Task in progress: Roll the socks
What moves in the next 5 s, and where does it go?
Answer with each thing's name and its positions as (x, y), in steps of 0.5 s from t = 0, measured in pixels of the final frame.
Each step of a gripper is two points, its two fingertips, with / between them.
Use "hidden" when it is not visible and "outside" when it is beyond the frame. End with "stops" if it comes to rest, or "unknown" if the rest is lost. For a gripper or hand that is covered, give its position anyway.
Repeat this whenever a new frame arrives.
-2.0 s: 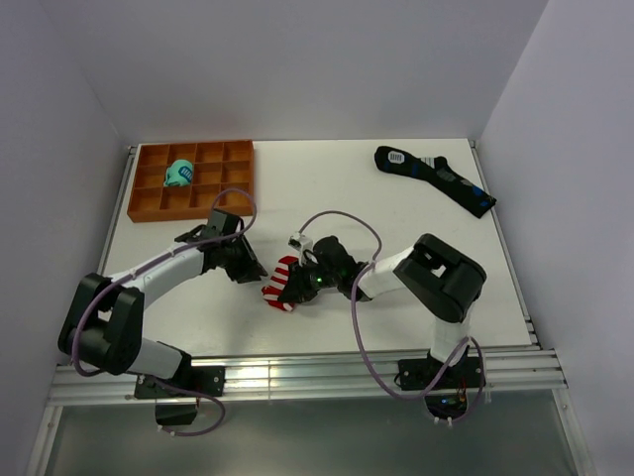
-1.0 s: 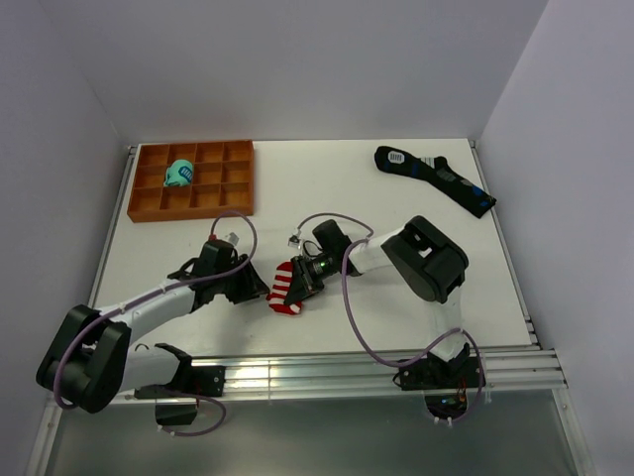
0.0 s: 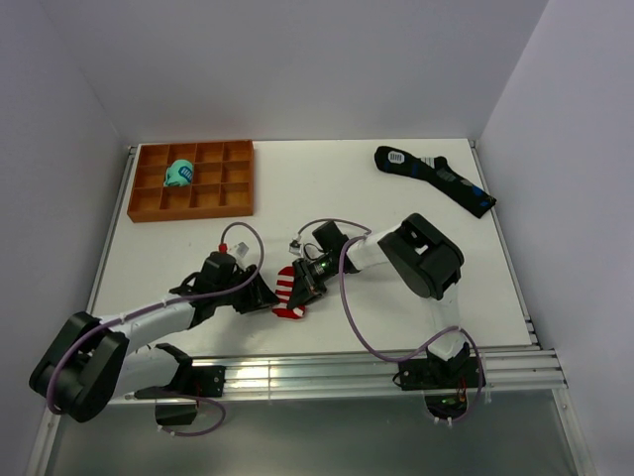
robot's left gripper: (269, 304)/(279, 300) (275, 303)/(282, 300) (279, 300)/(282, 299) (278, 294)/(280, 293) (277, 295)/(280, 294) (281, 300)/(284, 299) stops
robot's right gripper: (290, 310)/(292, 310) (290, 310)/(292, 311) (291, 308)/(294, 309) (297, 294)/(304, 293) (300, 283)/(309, 279) (284, 299)/(292, 292) (287, 309)/(296, 301) (292, 309)/(303, 299) (290, 315)/(301, 304) (294, 311)/(298, 307) (296, 305)/(298, 304)

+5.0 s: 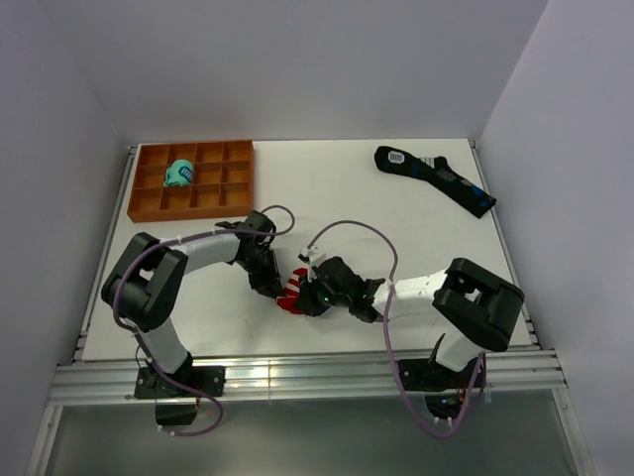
red and white striped sock: (294, 292) (293, 289) (295, 288) (298, 290) (302, 294) (304, 297) stops
robot's left gripper: (281, 298)/(284, 297) (277, 289)/(281, 287) (274, 281)/(280, 278) (271, 281)/(280, 277) (274, 289)/(284, 286) (280, 297)/(290, 294) (281, 303)/(291, 301) (282, 304)/(292, 302) (282, 308)/(292, 306) (284, 307)/(294, 305) (287, 304)/(298, 302)
robot's right gripper: (296, 304)/(297, 303) (294, 301)/(296, 300) (298, 301)/(299, 300) (300, 301)/(301, 301) (305, 306)/(306, 306) (307, 309)/(308, 310) stops

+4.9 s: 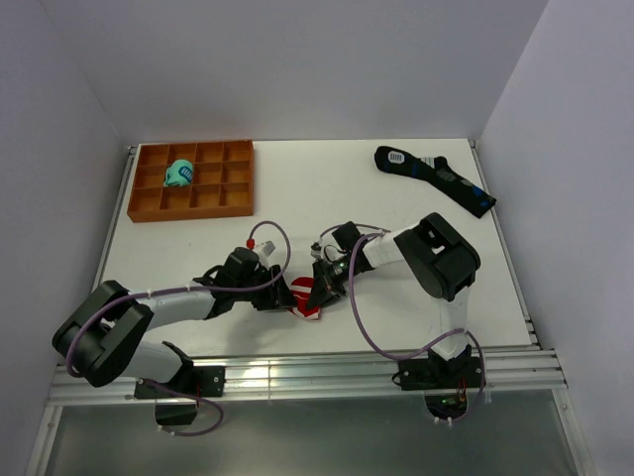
robot's right gripper: (308, 310)/(309, 311) (308, 310)/(309, 311) (308, 309)/(309, 310) (312, 303)/(317, 303) (322, 283)/(329, 281) (297, 300)/(306, 294) (294, 313)/(304, 305) (292, 314)/(303, 305) (293, 311)/(303, 304) (295, 308)/(301, 304) (296, 305)/(300, 303)

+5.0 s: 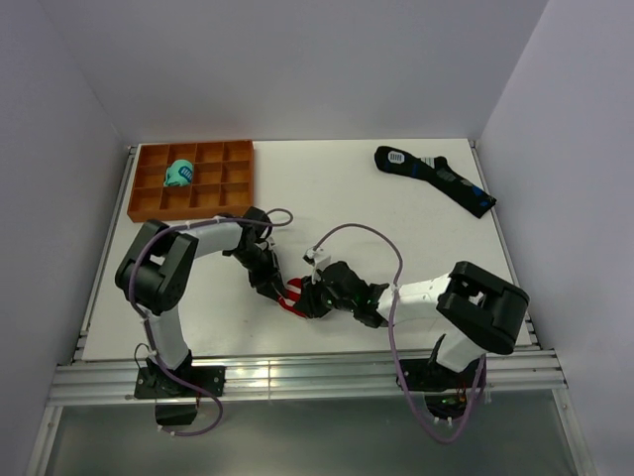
robot's left gripper: (282, 301)/(287, 298) (281, 293)/(287, 290) (280, 274)/(289, 268) (270, 282)/(280, 278) (279, 293)/(290, 290) (282, 298)/(294, 296) (284, 306)/(296, 305) (286, 306)/(298, 305) (290, 303)/(302, 301) (295, 301)/(296, 301) (297, 299)/(298, 299)
robot's right gripper: (296, 305)/(300, 303) (297, 300)/(300, 298) (298, 300)/(301, 299) (300, 301)/(302, 301) (306, 310)/(309, 311) (308, 311)/(310, 312) (309, 310)/(311, 311) (309, 310)/(311, 311) (309, 309)/(311, 310) (309, 308)/(311, 309) (311, 301)/(317, 302)

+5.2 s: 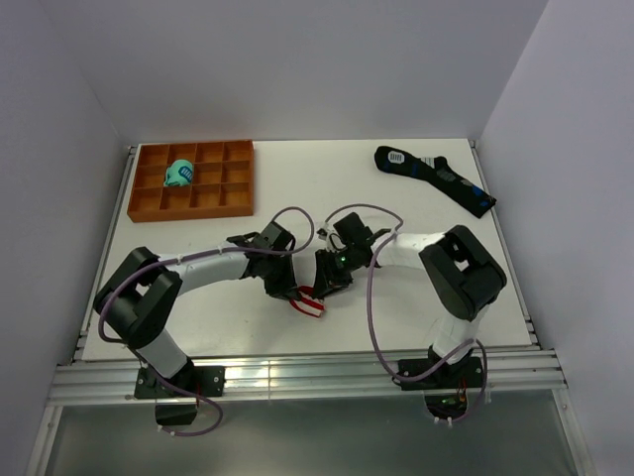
red and white striped sock: (308, 301) (309, 305) (307, 309) (305, 312) (304, 313) (303, 313) (303, 312) (302, 309) (304, 310) stops
robot's left gripper: (297, 299)/(298, 299) (299, 303)/(300, 302) (298, 306)/(299, 306) (296, 308)/(297, 307) (294, 308)/(296, 308) (294, 308)/(295, 308) (294, 307)/(295, 307) (288, 302)/(295, 300) (286, 290)/(295, 287) (277, 295)/(288, 292) (274, 312)/(288, 306)
robot's right gripper: (313, 295)/(319, 295) (315, 276)/(322, 273) (302, 302)/(309, 296) (298, 315)/(307, 308) (301, 318)/(312, 310) (302, 318)/(308, 314) (304, 314)/(307, 313) (302, 311)/(304, 310) (304, 311)/(306, 311) (308, 313)/(310, 314) (308, 314)/(310, 315)

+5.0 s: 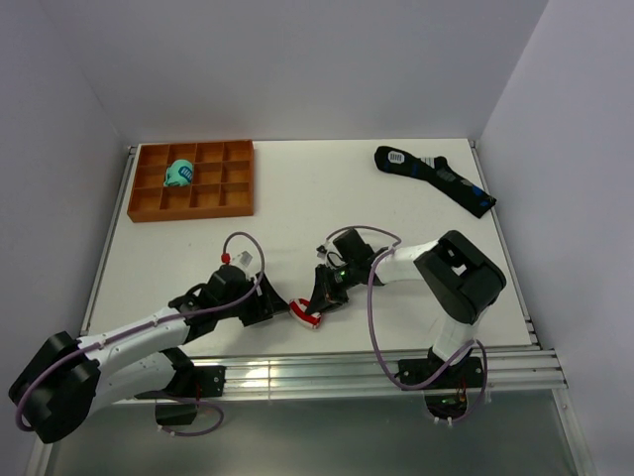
red and white striped sock: (306, 313) (306, 314) (306, 315) (306, 314) (306, 314) (307, 313) (308, 312) (306, 310) (306, 308) (299, 309) (291, 307)
robot's left gripper: (272, 314)/(289, 306) (281, 316)/(296, 306) (284, 317)/(298, 307) (290, 316)/(302, 307) (293, 314)/(303, 305) (294, 313)/(303, 304) (297, 310)/(305, 301) (298, 307)/(305, 298) (299, 304)/(305, 296) (295, 305)/(301, 298) (283, 307)/(290, 301)
robot's right gripper: (308, 314)/(310, 315) (306, 316)/(308, 317) (305, 315)/(307, 316) (305, 313)/(306, 314) (305, 312)/(307, 313) (306, 312)/(307, 313) (306, 310)/(307, 312) (306, 308)/(307, 310) (306, 307)/(307, 309) (303, 306)/(307, 311) (316, 297)/(323, 302)

